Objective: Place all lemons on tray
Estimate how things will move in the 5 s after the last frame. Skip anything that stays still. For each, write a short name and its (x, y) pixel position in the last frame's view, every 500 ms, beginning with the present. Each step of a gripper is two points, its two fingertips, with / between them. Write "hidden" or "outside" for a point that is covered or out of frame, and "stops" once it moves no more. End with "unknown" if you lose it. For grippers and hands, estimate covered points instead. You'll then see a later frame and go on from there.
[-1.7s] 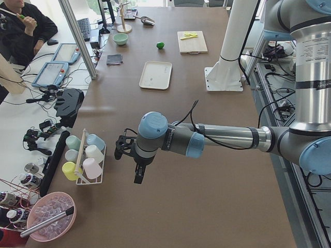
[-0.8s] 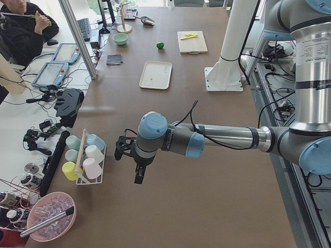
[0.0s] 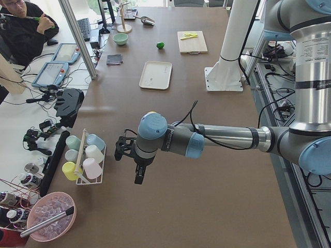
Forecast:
robot's left gripper: (138, 181)/(141, 161) (137, 180)/(141, 161) (136, 171)/(141, 152) (130, 164)/(136, 146) (128, 159)/(134, 141) (130, 148)/(134, 132) (130, 144)/(134, 128) (130, 143)/(134, 127) (130, 142)/(133, 126) (130, 134)/(133, 120) (134, 120)/(137, 107)
robot's right gripper: (171, 4)/outside (170, 3)/outside (168, 3)/outside (166, 6)/(165, 2) (163, 12)/(160, 9) (158, 25)/(156, 21) (158, 40)/(156, 35) (159, 48)/(157, 43) (160, 49)/(158, 46) (159, 48)/(157, 46) (156, 46)/(155, 44)

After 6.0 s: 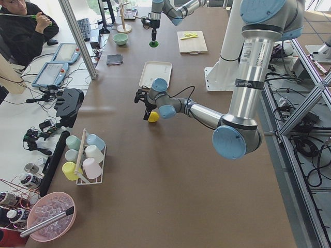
yellow lemon: (152, 117) (152, 117) (152, 117) (152, 116) (152, 106) (150, 85) (153, 83) (155, 82) (157, 80) stops
green lime: (154, 44) (154, 45) (154, 46) (155, 46) (158, 55) hidden hidden hidden (158, 66) stops
robot's left gripper: (145, 119)/(148, 108) (146, 121)/(150, 110) (150, 121)/(153, 110) (150, 120)/(153, 111) (150, 107)/(152, 99) (149, 88)/(150, 80) (155, 81)/(156, 74) (157, 82)/(157, 75) (153, 78)/(154, 69) (135, 77)/(138, 67) (117, 103)/(124, 92)
robot's right gripper: (152, 47)/(152, 45) (152, 48)/(152, 47) (153, 49)/(152, 47) (154, 52)/(154, 50) (158, 61)/(157, 59) (157, 66)/(157, 64) (155, 66)/(155, 62) (151, 61)/(152, 57) (147, 49)/(148, 45) (147, 31)/(146, 27) (149, 17)/(150, 14)

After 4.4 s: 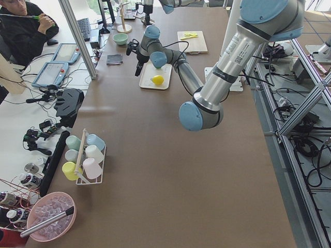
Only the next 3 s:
robot's left gripper: (137, 76)/(140, 66) (119, 99)/(125, 89) (115, 137)/(122, 123) (117, 164)/(125, 146) (129, 176)/(135, 157) (132, 179)/(137, 160) (132, 180)/(137, 161)
robot's right gripper: (147, 33)/(146, 30) (148, 18)/(149, 15) (154, 11)/(155, 8) (162, 4)/(162, 0) (169, 2)/outside stops

